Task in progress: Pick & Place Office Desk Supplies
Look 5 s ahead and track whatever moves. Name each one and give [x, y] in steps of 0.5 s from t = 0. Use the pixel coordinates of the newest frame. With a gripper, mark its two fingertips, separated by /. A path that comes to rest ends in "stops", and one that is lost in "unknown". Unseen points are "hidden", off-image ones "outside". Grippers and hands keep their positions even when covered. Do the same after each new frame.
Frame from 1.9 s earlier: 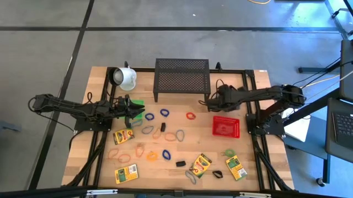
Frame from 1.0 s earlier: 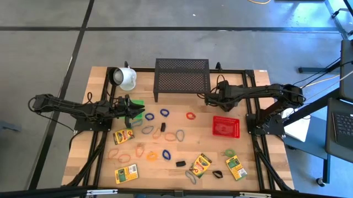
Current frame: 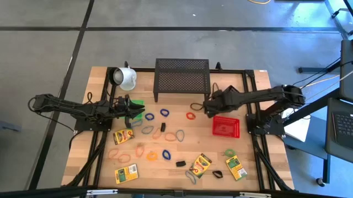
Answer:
black rectangular binder clip: [181, 163] [181, 163] [181, 163] [181, 163] [181, 163] [181, 163] [181, 163] [181, 163] [181, 161] [176, 155] [175, 142]
robot's right gripper: [217, 108]/[223, 105] [190, 142]/[193, 137] [182, 156]/[183, 150] [178, 164]/[179, 158] [178, 167]/[180, 160] [179, 168]/[180, 159] [180, 169]/[181, 160] [180, 166]/[181, 160] [180, 163]/[180, 162] [174, 159]/[174, 158] [171, 143]/[171, 143]

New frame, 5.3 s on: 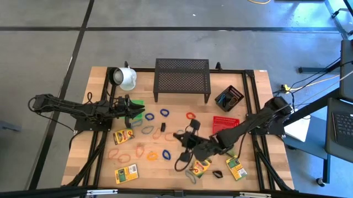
black rectangular binder clip: [176, 135] hidden hidden hidden hidden hidden hidden hidden hidden hidden [228, 102]
robot's right gripper: [174, 135]/[174, 134] [208, 107]/[208, 106] [225, 93]/[225, 93] [236, 93]/[236, 93] [233, 96]/[234, 96] [232, 98]/[233, 98] [231, 98]/[233, 98] [229, 98]/[235, 98] [227, 100]/[233, 98] [198, 106]/[202, 104] [181, 142]/[182, 138]

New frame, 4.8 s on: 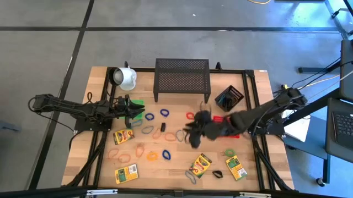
gray hair tie: [180, 135] [180, 135] [180, 135] hidden hidden hidden hidden hidden [180, 117] [190, 109] hidden
robot's right gripper: [183, 130]/[185, 126] [181, 147]/[182, 142] [180, 142]/[181, 138] [181, 144]/[181, 139] [182, 142]/[183, 141] [181, 141]/[181, 141] [171, 133]/[171, 133] [171, 124]/[171, 123] [173, 121]/[173, 121] [196, 100]/[196, 100] [221, 85]/[221, 85]

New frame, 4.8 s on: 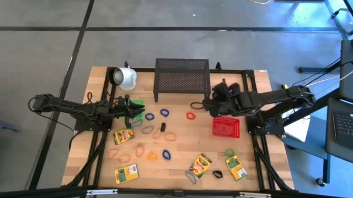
robot's right gripper: [213, 89]/[213, 88] [229, 82]/[229, 82] [231, 83]/[231, 83] [231, 95]/[231, 95] [229, 98]/[230, 98] [226, 98]/[231, 98] [224, 100]/[233, 99] [219, 105]/[226, 103] [206, 138]/[211, 135] [205, 164]/[209, 160] [215, 180]/[219, 176]

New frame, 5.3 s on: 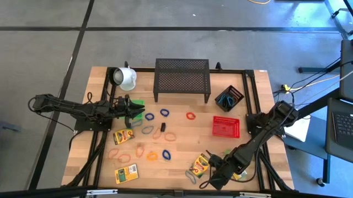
black binder clip with silver handle: hidden hidden hidden hidden hidden [189, 145] [181, 116] [188, 106] [200, 105] hidden hidden
robot's right gripper: [215, 180]/[219, 175] [213, 176]/[215, 170] [213, 173]/[214, 169] [215, 173]/[215, 172] [198, 171]/[198, 171] [185, 144]/[185, 143] [177, 111]/[177, 110] [182, 108]/[182, 107] [213, 99]/[214, 98] [231, 91]/[232, 91] [231, 94]/[232, 94]

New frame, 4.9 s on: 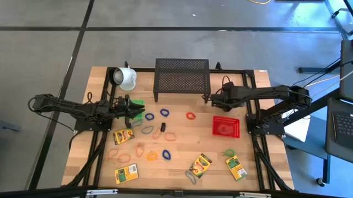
robot's right gripper: [232, 93]/[233, 93] [229, 95]/[230, 95] [228, 96]/[230, 95] [225, 96]/[233, 95] [226, 101]/[234, 99] [214, 122]/[220, 119] [210, 150]/[216, 147] [217, 160]/[222, 156] [222, 158]/[227, 154] [225, 158]/[229, 153] [228, 157]/[232, 152]

